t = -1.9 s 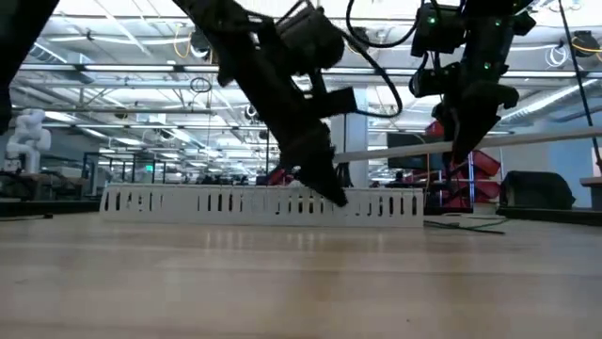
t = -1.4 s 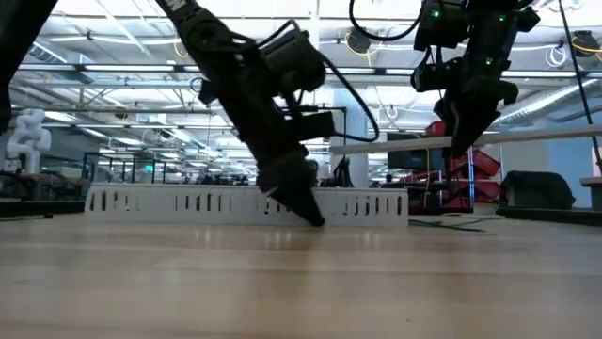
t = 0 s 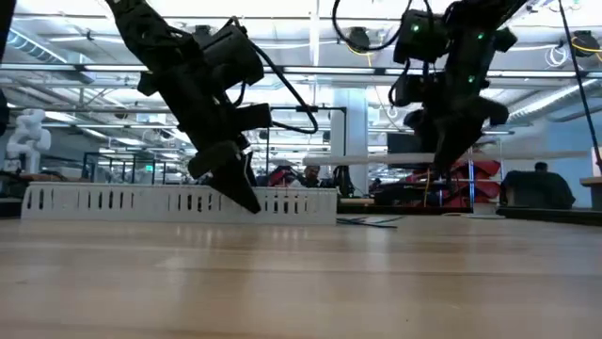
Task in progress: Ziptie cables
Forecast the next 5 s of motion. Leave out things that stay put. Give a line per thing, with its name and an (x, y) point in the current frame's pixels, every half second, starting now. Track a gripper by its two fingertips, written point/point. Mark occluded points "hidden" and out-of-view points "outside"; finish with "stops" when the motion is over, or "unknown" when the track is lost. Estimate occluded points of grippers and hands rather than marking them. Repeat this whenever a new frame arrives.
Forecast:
white slotted cable duct: (179, 203) (179, 203) (179, 203) (184, 204) (189, 204) (195, 204) (195, 204) (193, 204) (192, 204) (192, 204) (186, 204)
long white duct cover: (448, 157) (435, 180) (432, 175) (443, 167) (454, 158) (466, 150) (472, 152) (468, 169) (463, 181) (464, 189) (455, 187)
bundle of thin wires: (212, 216) (212, 216) (212, 216) (217, 216) (222, 216) (228, 217) (227, 217) (226, 217) (225, 217) (225, 217) (219, 216)
left gripper: (257, 212)/(261, 204) (257, 212)/(261, 204) (257, 212)/(261, 204) (276, 204)/(278, 197) (295, 196)/(295, 191) (314, 187)/(312, 184) (334, 207)/(331, 201) (329, 212)/(326, 206) (328, 212)/(325, 206) (328, 212)/(325, 206) (324, 215)/(321, 209)
right gripper: (437, 176)/(431, 175) (430, 198)/(424, 195) (424, 192)/(419, 190) (432, 186)/(426, 184) (440, 179)/(434, 178) (448, 172)/(441, 171) (458, 171)/(450, 171) (461, 189)/(453, 187) (456, 199)/(448, 197) (457, 208)/(449, 205) (451, 207)/(444, 203)

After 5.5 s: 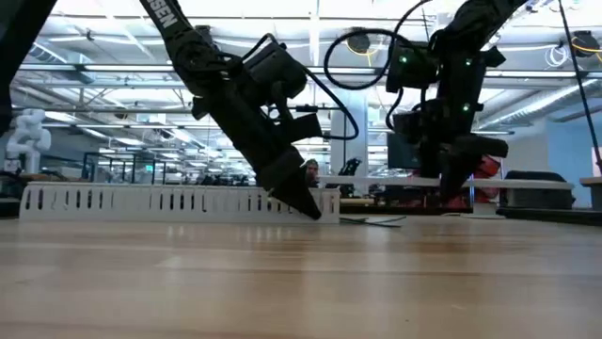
white slotted cable duct: (180, 203) (180, 203) (180, 203) (180, 203) (180, 203) (180, 203) (178, 203) (172, 199) (169, 197) (176, 201) (183, 203)
long white duct cover: (444, 183) (449, 185) (447, 193) (442, 199) (440, 204) (440, 204) (439, 204) (433, 203) (432, 202) (450, 198) (457, 195)
bundle of thin wires: (213, 216) (213, 216) (213, 216) (213, 216) (213, 216) (213, 216) (211, 215) (204, 212) (200, 211) (207, 214) (216, 215)
right gripper: (443, 202)/(436, 200) (446, 205)/(438, 201) (447, 210)/(439, 207) (443, 208)/(430, 203) (411, 185)/(397, 182) (360, 159)/(357, 158) (342, 163)/(339, 161) (329, 176)/(326, 173) (319, 186)/(316, 184) stops

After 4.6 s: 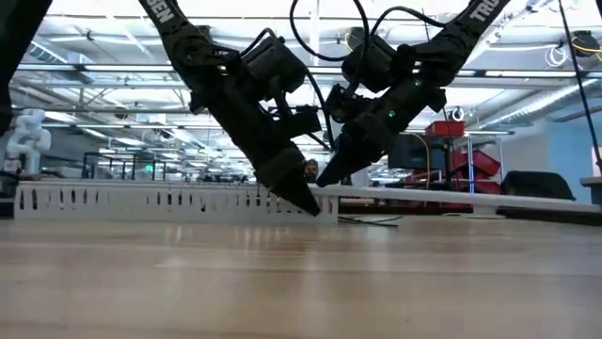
white slotted cable duct: (177, 202) (184, 203) (169, 203) (183, 204) (187, 204) (190, 204) (191, 204) (193, 204) (188, 204) (182, 204) (177, 203)
long white duct cover: (453, 198) (458, 194) (452, 194) (457, 194) (460, 194) (462, 194) (460, 194) (458, 193) (450, 192) (441, 192) (434, 192)
bundle of thin wires: (209, 215) (217, 216) (206, 217) (217, 217) (221, 217) (224, 217) (225, 217) (226, 217) (221, 216) (215, 216) (211, 216)
left gripper: (317, 215)/(315, 209) (319, 218)/(316, 212) (309, 222)/(308, 213) (284, 211)/(286, 202) (296, 216)/(296, 207) (304, 218)/(303, 211) (301, 211)/(301, 204) (299, 205)/(298, 198) (295, 207)/(295, 201) (292, 212)/(292, 206) (290, 216)/(290, 210)
right gripper: (320, 186)/(317, 184) (321, 186)/(318, 185) (324, 187)/(321, 185) (323, 187)/(320, 185) (324, 187)/(321, 185) (325, 187)/(322, 184) (323, 187)/(320, 184) (321, 187)/(318, 184) (312, 187)/(309, 184) (300, 187)/(297, 184) (301, 187)/(298, 184)

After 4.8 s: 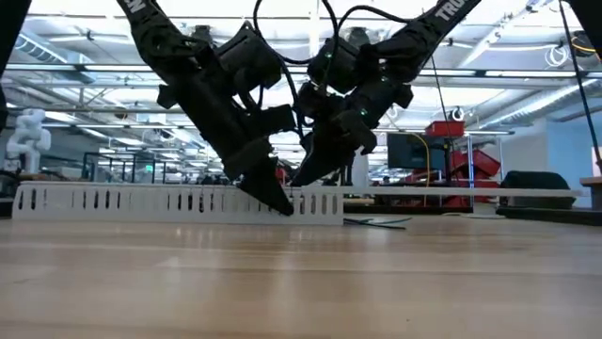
long white duct cover: (435, 191) (431, 193) (427, 194) (424, 193) (421, 193) (417, 192) (419, 192) (424, 192) (427, 192) (423, 192) (419, 191)
left gripper: (290, 215)/(290, 209) (291, 217)/(291, 211) (292, 218)/(292, 212) (293, 218)/(293, 213) (293, 218)/(293, 213) (292, 218)/(292, 213) (282, 220)/(283, 213) (265, 222)/(267, 214) (263, 224)/(265, 216) (270, 224)/(272, 217) (272, 223)/(274, 216)
right gripper: (293, 187)/(291, 185) (313, 186)/(310, 183) (315, 179)/(313, 177) (307, 169)/(304, 167) (305, 174)/(302, 172) (305, 183)/(302, 180) (301, 186)/(298, 184) (295, 186)/(292, 184) (298, 186)/(295, 184) (291, 186)/(288, 184) (291, 174)/(289, 172)

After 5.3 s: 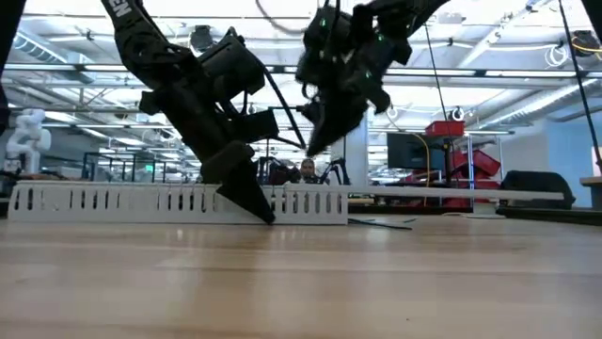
white slotted cable duct: (178, 203) (176, 203) (174, 203) (173, 203) (174, 203) (175, 203) (175, 203) (175, 203) (175, 203) (194, 203) (202, 203)
long white duct cover: (418, 191) (403, 191) (401, 191) (400, 191) (399, 191) (399, 190) (397, 190) (388, 190) (380, 190) (393, 190) (398, 190)
bundle of thin wires: (213, 216) (211, 216) (209, 216) (208, 216) (209, 216) (209, 216) (210, 216) (210, 216) (210, 216) (229, 217) (237, 217)
left gripper: (272, 222)/(274, 216) (270, 224)/(272, 217) (276, 218)/(277, 212) (272, 213)/(274, 207) (254, 209)/(258, 202) (235, 205)/(242, 198) (229, 217)/(237, 209) (236, 220)/(241, 214) (238, 219)/(243, 213) (254, 219)/(257, 213) (264, 218)/(266, 212)
right gripper: (309, 156)/(307, 154) (288, 186)/(285, 183) (278, 184)/(276, 182) (274, 182)/(271, 179) (277, 178)/(274, 175) (279, 174)/(276, 171) (277, 174)/(275, 172) (263, 185)/(261, 182) (256, 153)/(253, 151) (282, 185)/(279, 182) (272, 185)/(269, 182)

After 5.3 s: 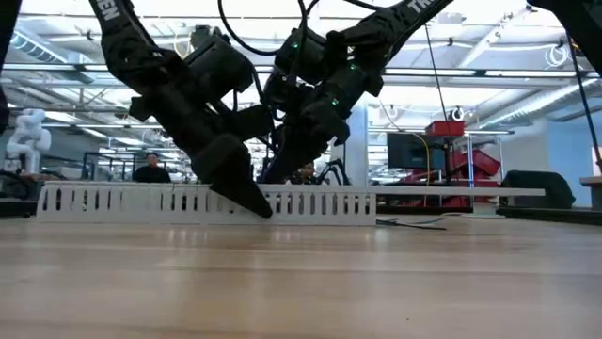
white slotted cable duct: (206, 203) (205, 203) (204, 203) (203, 203) (203, 203) (203, 203) (203, 203) (204, 200) (206, 204) (190, 204) (178, 203)
long white duct cover: (401, 189) (400, 190) (399, 190) (398, 190) (396, 190) (395, 190) (390, 190) (385, 188) (387, 189) (368, 189) (357, 189)
bundle of thin wires: (242, 217) (241, 217) (240, 217) (240, 217) (240, 217) (240, 217) (239, 216) (241, 214) (242, 218) (225, 217) (213, 217)
left gripper: (269, 218)/(271, 211) (256, 209)/(259, 203) (242, 202)/(247, 197) (235, 202)/(240, 196) (240, 212)/(245, 206) (242, 214)/(247, 208) (243, 213)/(248, 207) (242, 210)/(247, 205) (229, 197)/(236, 191) (200, 210)/(213, 201) (177, 222)/(195, 212)
right gripper: (266, 185)/(263, 182) (264, 182)/(261, 179) (261, 178)/(259, 176) (263, 178)/(261, 176) (273, 177)/(270, 174) (275, 169)/(272, 167) (271, 183)/(268, 180) (252, 179)/(249, 176) (252, 153)/(249, 150) (249, 166)/(247, 163) (240, 182)/(237, 179)

